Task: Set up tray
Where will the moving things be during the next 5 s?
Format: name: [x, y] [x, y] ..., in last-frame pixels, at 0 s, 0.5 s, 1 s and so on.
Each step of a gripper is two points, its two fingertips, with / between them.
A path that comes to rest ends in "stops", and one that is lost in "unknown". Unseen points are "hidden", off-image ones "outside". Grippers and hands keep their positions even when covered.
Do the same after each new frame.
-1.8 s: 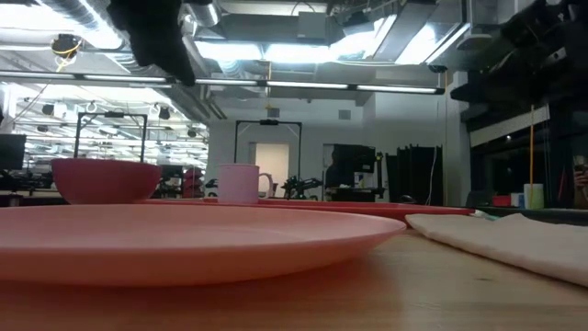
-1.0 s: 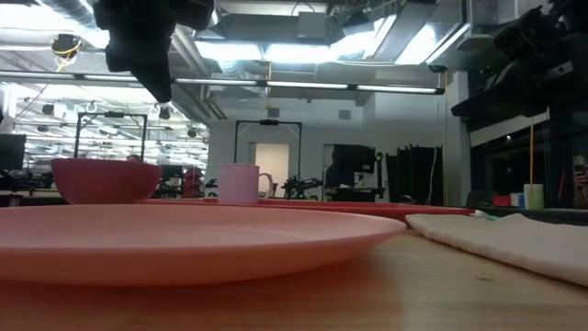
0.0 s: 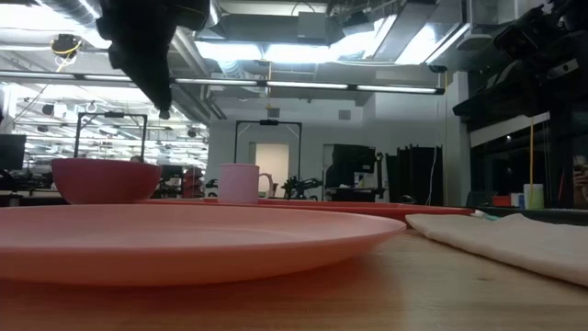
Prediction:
robot's left gripper: [166, 109]/[168, 107] [170, 102]/[177, 97] [140, 109]/[150, 98] [95, 164]/[102, 157] [104, 171]/[108, 156] [109, 184]/[116, 164] [109, 183]/[117, 163] [107, 182]/[116, 160] [101, 210]/[111, 192] [95, 227]/[107, 209] [94, 227]/[106, 208]

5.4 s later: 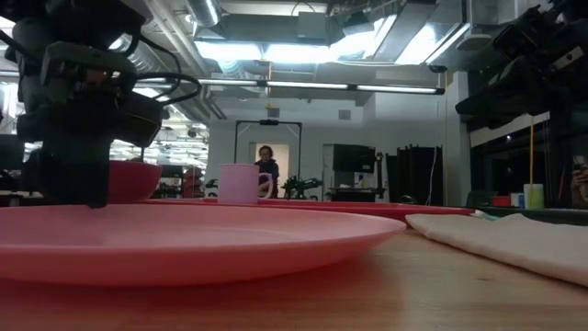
pink plate: [165, 242] [168, 243] [171, 246] [172, 248] [201, 210] [237, 162] [242, 131] [234, 151] [230, 166] [228, 173] [227, 179]
robot's left gripper: [87, 227]/[98, 206] [84, 240]/[95, 218] [84, 239]/[86, 235] [99, 226]/[99, 226] [153, 171]/[153, 171] [179, 119]/[179, 118] [176, 99]/[176, 98] [172, 120]/[172, 120] [172, 136]/[172, 136] [169, 159]/[169, 159] [168, 162]/[169, 162]

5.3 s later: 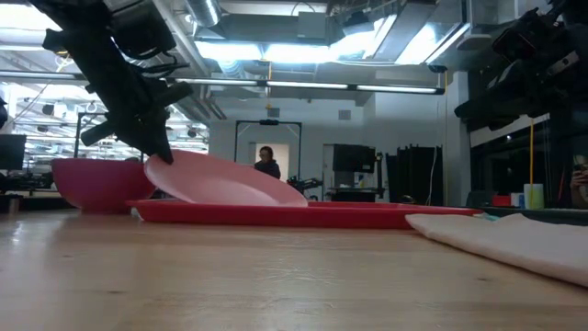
pink plate: [226, 183] [230, 183] [234, 184] [234, 189] [235, 204] stops
robot's left gripper: [168, 163]/[168, 162] [168, 170]/[168, 170] [179, 165]/[179, 165] [176, 167]/[180, 165] [175, 167]/[182, 164] [200, 138]/[205, 135] [178, 117]/[182, 114] [159, 105]/[163, 103] [160, 119]/[163, 119] [144, 125]/[150, 125] [108, 148]/[114, 150]

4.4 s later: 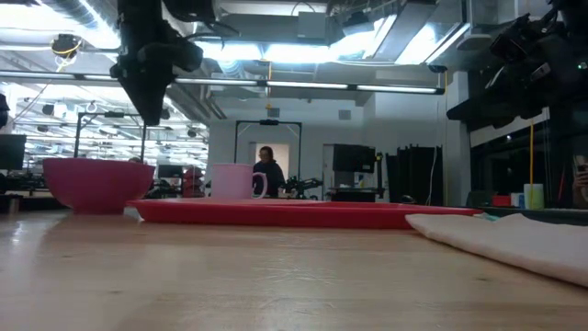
magenta bowl: [98, 185] [98, 185] [98, 185] [98, 185] [98, 185] [99, 184] [105, 177] [155, 153] [207, 145] [231, 154] [241, 170]
robot's left gripper: [150, 125]/[154, 125] [118, 141]/[124, 142] [108, 165]/[113, 167] [103, 173]/[105, 175] [105, 173]/[103, 175] [104, 174]/[103, 174] [107, 164]/[107, 164] [157, 117]/[157, 117] [200, 126]/[200, 126] [223, 141]/[223, 141] [230, 156]/[230, 156]

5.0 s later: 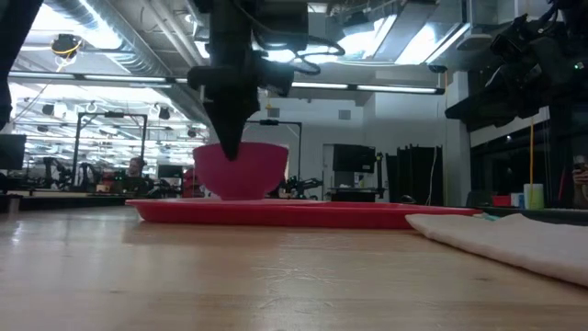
magenta bowl: [241, 170] [244, 172] [243, 173] [243, 173] [243, 173] [241, 177] [239, 182] [244, 181] stops
robot's left gripper: [230, 156]/[230, 156] [234, 159]/[234, 159] [233, 159]/[233, 159] [233, 159]/[233, 159] [232, 159]/[232, 159] [231, 169]/[230, 169] [226, 166]/[226, 166] [241, 166]/[241, 166] [238, 166]/[238, 166] [236, 166]/[235, 166] [228, 166]/[223, 166]

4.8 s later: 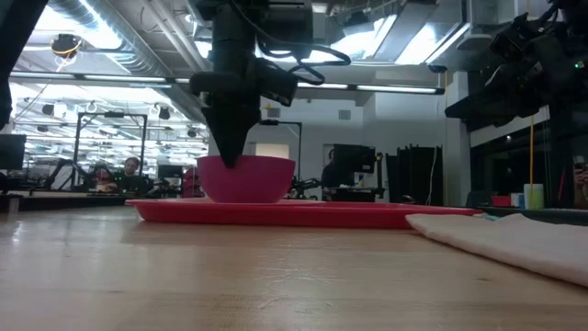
robot's left gripper: [233, 166]/[229, 166] [235, 154]/[228, 153] [222, 117]/[216, 113] [212, 94]/[211, 93] [195, 78]/[195, 78] [192, 87]/[192, 87] [192, 74]/[192, 74] stops
robot's right gripper: [441, 113]/[440, 114] [440, 113]/[440, 114] [441, 114]/[440, 114] [441, 114]/[440, 114] [441, 114]/[440, 114] [439, 110]/[438, 110] [431, 84]/[431, 85] [420, 77]/[420, 77] [448, 60]/[448, 60] [528, 35]/[527, 35] outside

